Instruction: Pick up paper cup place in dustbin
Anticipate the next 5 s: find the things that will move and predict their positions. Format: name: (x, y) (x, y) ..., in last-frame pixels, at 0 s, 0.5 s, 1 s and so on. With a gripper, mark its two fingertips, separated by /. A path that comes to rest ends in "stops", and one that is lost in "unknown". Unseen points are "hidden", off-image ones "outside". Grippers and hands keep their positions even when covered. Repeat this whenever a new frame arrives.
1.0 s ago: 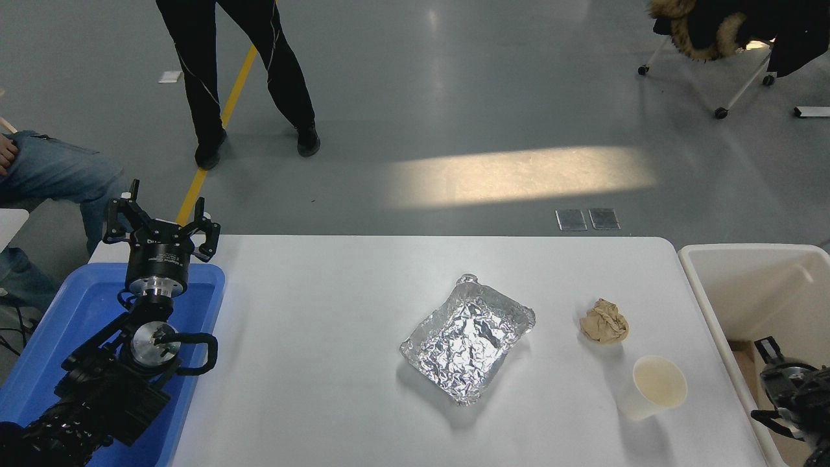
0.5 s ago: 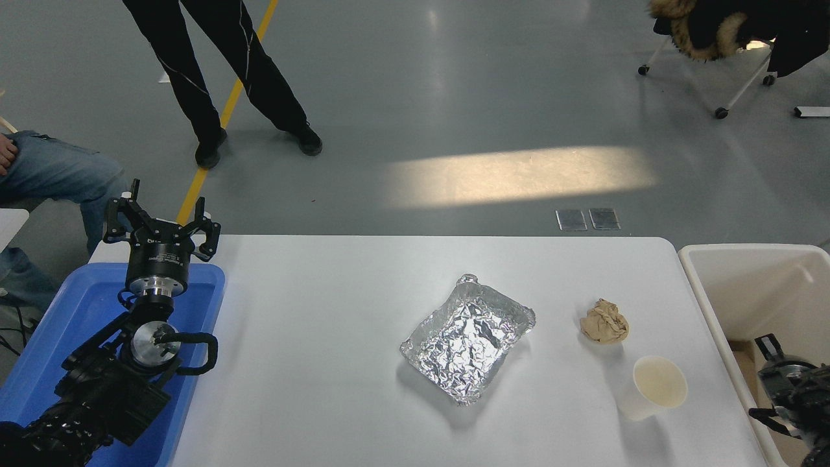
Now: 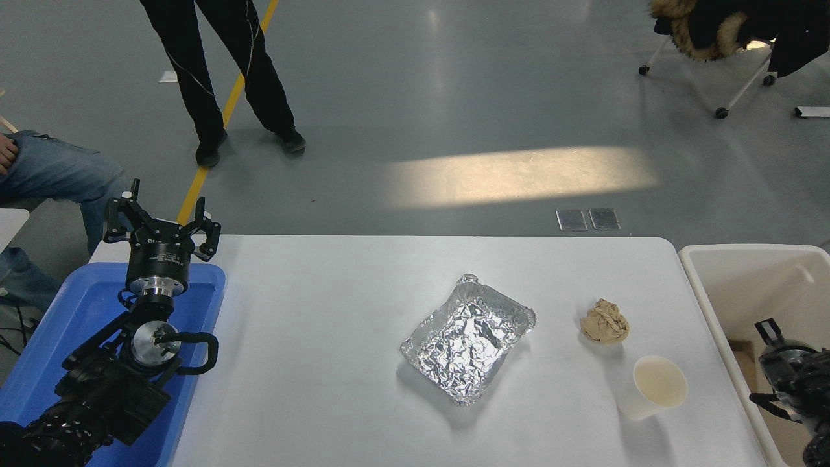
white paper cup: (652, 388) (652, 388) (652, 388) (652, 388) (652, 388) (652, 388) (652, 388) (656, 387) (665, 386) (672, 347) (672, 235)
right gripper: (760, 326)/(752, 397) (780, 285)/(803, 346) (715, 226)/(771, 266) (637, 182)/(719, 209) (625, 202)/(712, 225) (698, 296)/(773, 329) (691, 364)/(754, 402) (676, 389)/(724, 425) (673, 396)/(698, 421) (681, 356)/(691, 372) (693, 242)/(705, 257)

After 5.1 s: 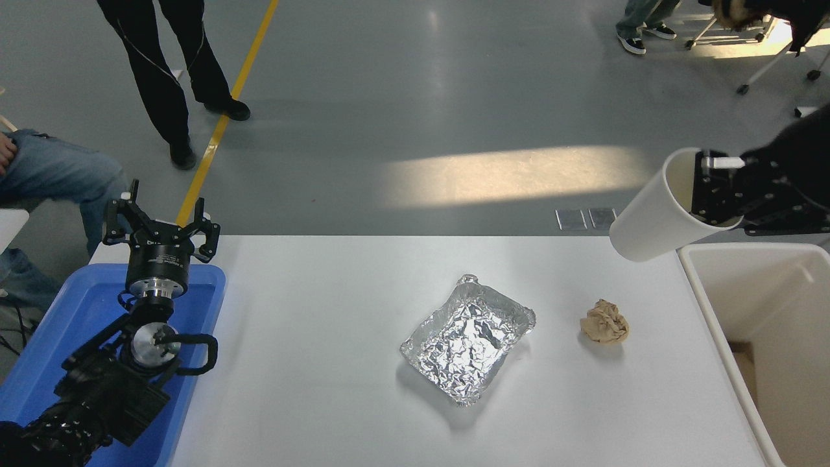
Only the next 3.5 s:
white paper cup: (672, 208) (688, 226) (747, 278) (795, 328) (818, 362) hidden hidden hidden
right gripper: (696, 214)/(708, 230) (714, 233)/(726, 249) (762, 289)/(767, 306) (800, 338)/(806, 360) (817, 365)/(823, 414) (798, 344)/(810, 398) (726, 284)/(776, 331) (651, 229)/(724, 267)

